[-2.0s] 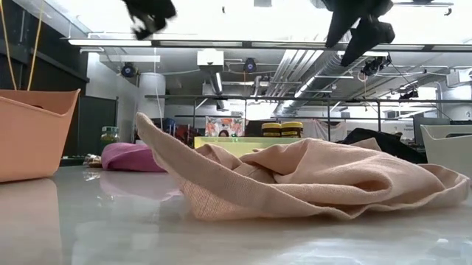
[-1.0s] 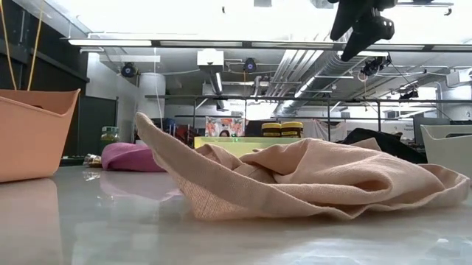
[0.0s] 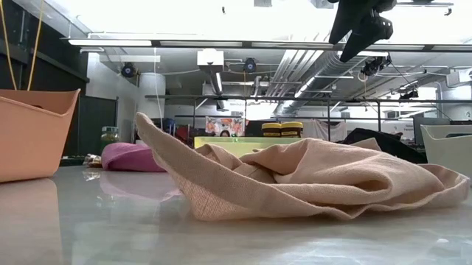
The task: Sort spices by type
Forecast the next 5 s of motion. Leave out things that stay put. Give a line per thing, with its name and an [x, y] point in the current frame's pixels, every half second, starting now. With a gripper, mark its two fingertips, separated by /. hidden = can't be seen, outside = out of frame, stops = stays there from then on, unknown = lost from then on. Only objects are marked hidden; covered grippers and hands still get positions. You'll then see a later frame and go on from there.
oregano jar with green label: hidden hidden hidden [61, 114] [115, 126] [126, 130] [126, 130] [126, 123] [127, 116] [127, 112] hidden
robot's left gripper: outside outside outside outside [125, 53]/[125, 53] [140, 15]/[135, 8] [148, 54]/[151, 14] [140, 99]/[143, 72] [136, 131]/[128, 120] [146, 54]/[143, 37] [35, 34]/[26, 24]
robot's right gripper: [333, 44]/[343, 61] [333, 44]/[343, 61] [333, 46]/[343, 62] [333, 46]/[343, 62] [332, 46]/[343, 62] [330, 46]/[341, 61] [330, 47]/[341, 62] [329, 46]/[340, 61] [328, 46]/[340, 61] [327, 46]/[339, 61] [324, 44]/[337, 60]

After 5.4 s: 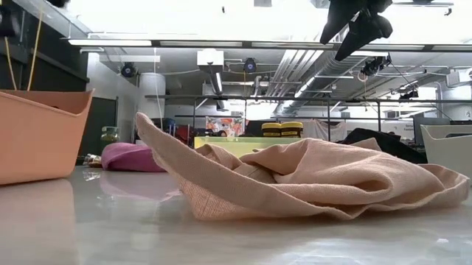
oregano jar with green label: hidden hidden [29, 114] [35, 119] [34, 127] [30, 127] [30, 127] [30, 127] [30, 127] [33, 128] [39, 129]
robot's left gripper: outside outside [34, 120]/[8, 117] [47, 122]/[20, 118] [58, 111]/[15, 99] [70, 45]/[47, 9] [150, 7]/outside [144, 75]/[161, 69] [106, 118]/[128, 120] [101, 122]/[122, 127] [98, 127]/[119, 131]
robot's right gripper: [324, 44]/[337, 60] [322, 45]/[336, 60] [318, 51]/[333, 64] [318, 51]/[333, 64] [318, 51]/[333, 64] [320, 50]/[334, 64] [295, 64]/[318, 79] [279, 67]/[294, 82] [271, 74]/[284, 91] stops

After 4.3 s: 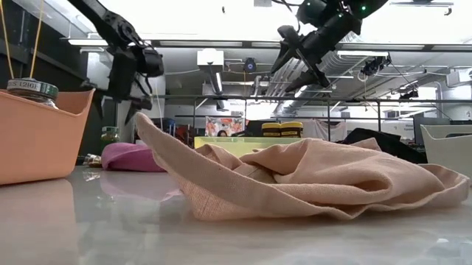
oregano jar with green label: [30, 127] [37, 128] stops
glass jar of green herbs: [109, 144] [109, 144] [109, 144] [110, 144] [118, 134] [134, 111] [149, 89] [99, 37] [33, 15] [8, 49] hidden
robot's left gripper: [104, 120]/[125, 124] [98, 127]/[119, 132] [99, 130]/[119, 133] [103, 132]/[116, 134] [108, 128]/[120, 130] [112, 106]/[125, 108] [141, 79]/[152, 77] [138, 27]/[142, 13] outside [16, 31]/[4, 18] [5, 61]/[3, 56]
robot's right gripper: [271, 74]/[285, 91] [271, 75]/[285, 92] [272, 75]/[285, 92] [272, 75]/[285, 92] [272, 75]/[285, 92] [272, 75]/[285, 91] [271, 69]/[281, 87] [264, 33]/[269, 61] outside/[271, 30] outside/[279, 17] outside/[278, 16]

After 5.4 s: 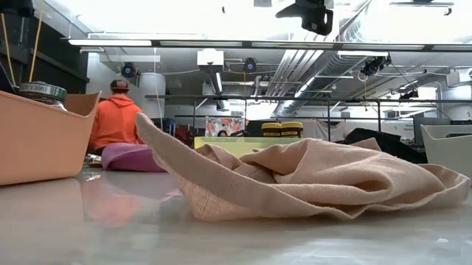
orange-brown spice packet: [94, 160] [94, 160] [94, 160] [94, 160] [94, 160] [94, 160] [104, 154] [114, 148] [123, 142] [163, 80] [210, 52]
robot's left gripper: [12, 94]/[12, 93] [15, 96]/[9, 90] [24, 63]/[16, 43] [107, 60]/[120, 53] [103, 136]/[121, 135] [99, 144]/[122, 148] [78, 159]/[105, 161] [90, 163]/[110, 163] [115, 143]/[115, 143] [142, 79]/[143, 79] [206, 68]/[206, 68]
robot's right gripper: outside/[279, 16] outside/[279, 16] outside/[278, 16] outside/[268, 24] [257, 16]/[265, 45] [263, 40]/[270, 61] [264, 46]/[272, 66] [264, 46]/[273, 66] [266, 45]/[274, 65] [285, 42]/[292, 61] [261, 1]/[271, 32]

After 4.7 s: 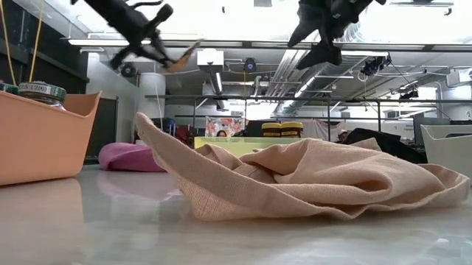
orange-brown spice packet: [183, 59] [228, 48] [240, 40] [240, 41] [243, 38] [316, 28] hidden hidden hidden hidden hidden
robot's left gripper: [169, 66]/[169, 66] [218, 63]/[218, 63] [227, 46]/[227, 46] [227, 46]/[227, 46] [233, 41]/[234, 40] [193, 49]/[198, 45] [182, 41]/[188, 35] [179, 43]/[185, 37] stops
robot's right gripper: [290, 46]/[298, 68] outside/[272, 28] [248, 4]/[262, 33] [240, 20]/[253, 44] [246, 30]/[247, 32] [310, 19]/[311, 21] outside outside outside outside outside

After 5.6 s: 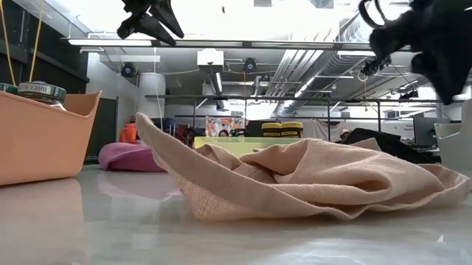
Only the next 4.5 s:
brown and tan spice packet: hidden hidden hidden hidden hidden hidden [355, 119] [369, 72] [427, 53] hidden
robot's left gripper: [176, 44]/[182, 37] [177, 43]/[183, 35] [187, 32]/[193, 23] [187, 35]/[194, 26] [187, 35]/[194, 26] [185, 37]/[192, 28] [185, 38]/[192, 30] [179, 25]/[184, 18] [182, 23]/[186, 14] [181, 23]/[186, 14]
robot's right gripper: [461, 93]/[450, 104] [355, 104]/[375, 102] [351, 132]/[370, 131] [355, 159]/[370, 156] [365, 173]/[379, 169] [374, 173]/[375, 173] [350, 130]/[350, 130] [338, 64]/[339, 64] [405, 53]/[406, 54] outside

